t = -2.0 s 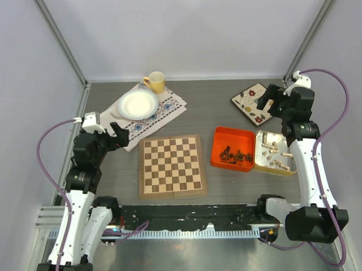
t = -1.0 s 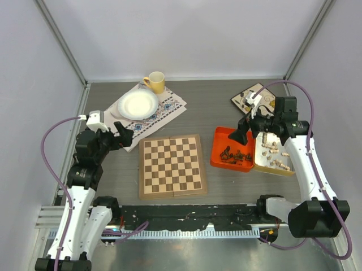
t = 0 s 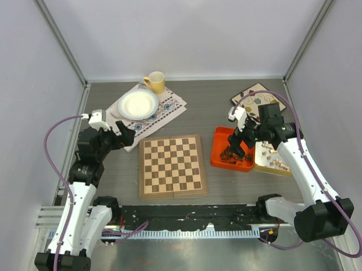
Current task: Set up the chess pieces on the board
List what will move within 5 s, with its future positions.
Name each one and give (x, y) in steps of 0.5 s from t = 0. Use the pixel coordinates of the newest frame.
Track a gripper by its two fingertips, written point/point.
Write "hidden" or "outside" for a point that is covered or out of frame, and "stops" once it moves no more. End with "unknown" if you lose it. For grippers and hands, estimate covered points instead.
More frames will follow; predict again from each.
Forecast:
dark chess piece: (226, 155) (226, 155) (226, 155) (226, 155) (226, 155) (226, 152) (228, 148) hidden (222, 129) (197, 136) (193, 139)
robot's right gripper: (229, 150)/(239, 134) (231, 149)/(242, 136) (229, 146)/(234, 141) (227, 148)/(232, 144) (227, 151)/(231, 148) (228, 150)/(229, 149) (233, 145)/(233, 145) (236, 138)/(237, 138) (225, 127)/(226, 127) (198, 137)/(198, 137) (195, 140)/(195, 139)

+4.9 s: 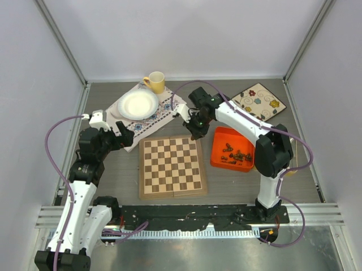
dark chess piece: (193, 138) (192, 145) stops
robot's left gripper: (114, 135)/(133, 132) (114, 135)/(133, 132) (114, 135)/(133, 132) (114, 135)/(133, 132) (114, 135)/(133, 132) (114, 135)/(133, 132) (116, 135)/(135, 132) (127, 133)/(142, 130) (137, 135)/(148, 131) (140, 135)/(149, 131) (140, 137)/(149, 131)
robot's right gripper: (195, 139)/(196, 138) (194, 144)/(194, 144) (195, 144)/(195, 144) (195, 145)/(195, 144) (194, 146)/(195, 144) (194, 147)/(195, 144) (193, 147)/(196, 140) (209, 139)/(214, 132) (230, 139)/(237, 135) (229, 145)/(234, 142) (230, 147)/(234, 145)

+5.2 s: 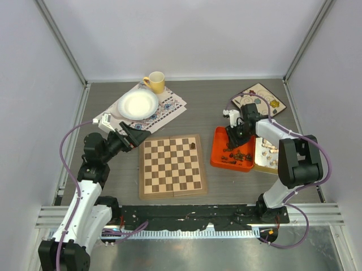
dark chess piece: (227, 150) (230, 151) (230, 152) (229, 153) (229, 147) (228, 142) (228, 144) (231, 146) (230, 146) (227, 146) (225, 143)
robot's left gripper: (140, 137)/(149, 131) (140, 137)/(149, 132) (140, 137)/(149, 132) (140, 137)/(149, 132) (139, 139)/(149, 134) (145, 138)/(154, 135) (146, 138)/(154, 134) (146, 138)/(155, 135) (148, 139)/(156, 135) (167, 140)/(177, 140) (199, 140)/(210, 142)
robot's right gripper: (230, 147)/(234, 145) (231, 147)/(235, 145) (230, 148)/(235, 145) (230, 149)/(232, 148) (224, 144)/(225, 143) (225, 142)/(227, 141) (227, 142)/(233, 138) (232, 139)/(237, 135) (233, 146)/(235, 144) (232, 145)/(233, 145) (230, 140)/(231, 139)

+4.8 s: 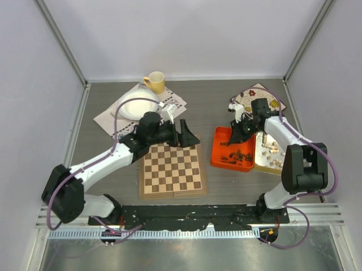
dark chess piece: (225, 143) (225, 141) (225, 141) (225, 138) (225, 139) (225, 140) (225, 140) (225, 140) (217, 139) (191, 130) (184, 129)
robot's left gripper: (187, 140)/(199, 141) (211, 139)/(221, 140) (216, 140)/(223, 141) (215, 141)/(222, 142) (218, 137)/(224, 138) (220, 136)/(225, 136) (221, 137)/(225, 137) (221, 137)/(224, 138) (217, 137)/(217, 137) (188, 125)/(189, 126) (183, 127)/(183, 127)
robot's right gripper: (231, 142)/(231, 142) (229, 140)/(230, 140) (228, 140)/(228, 140) (231, 137)/(231, 137) (230, 138)/(231, 137) (230, 138)/(230, 138) (230, 139)/(230, 138) (230, 139)/(230, 138) (231, 139)/(232, 138) (236, 138)/(237, 138) (237, 138)/(238, 138)

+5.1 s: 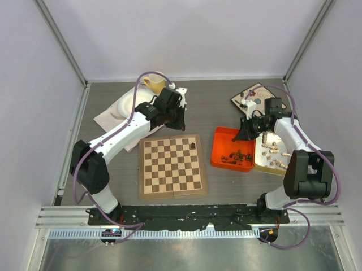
dark chess piece: (183, 129) (185, 126) (188, 124) (190, 128) (191, 134) (192, 137) stops
robot's left gripper: (183, 126)/(183, 126) (184, 124)/(185, 124) (188, 122)/(188, 122) (191, 127)/(191, 127) (192, 134)/(193, 134) (192, 136)/(193, 136) (193, 137)/(194, 137) stops

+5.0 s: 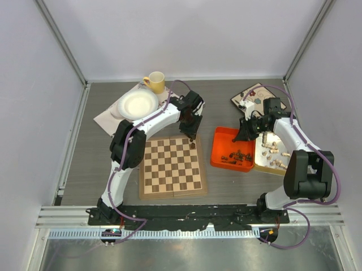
dark chess piece: (234, 139) (234, 141) (232, 142) (221, 147) (210, 154) (208, 156) (209, 156) (209, 154) (209, 152) stops
robot's left gripper: (191, 137)/(195, 138) (191, 136)/(197, 137) (186, 128)/(199, 131) (183, 133)/(196, 141) (204, 147)/(209, 167) (208, 149)/(211, 158) (210, 154)/(211, 157) (209, 154)/(210, 158) (209, 154)/(209, 155) (210, 153)/(211, 154) (211, 151)/(211, 152)
robot's right gripper: (237, 139)/(238, 138) (237, 139)/(238, 139) (235, 140)/(236, 139) (229, 142)/(230, 141) (213, 152)/(213, 151) (211, 155)/(211, 154) (211, 155)/(211, 154) (211, 155)/(211, 154) (211, 151)/(214, 142) (210, 147)/(213, 141) (210, 148)/(211, 146)

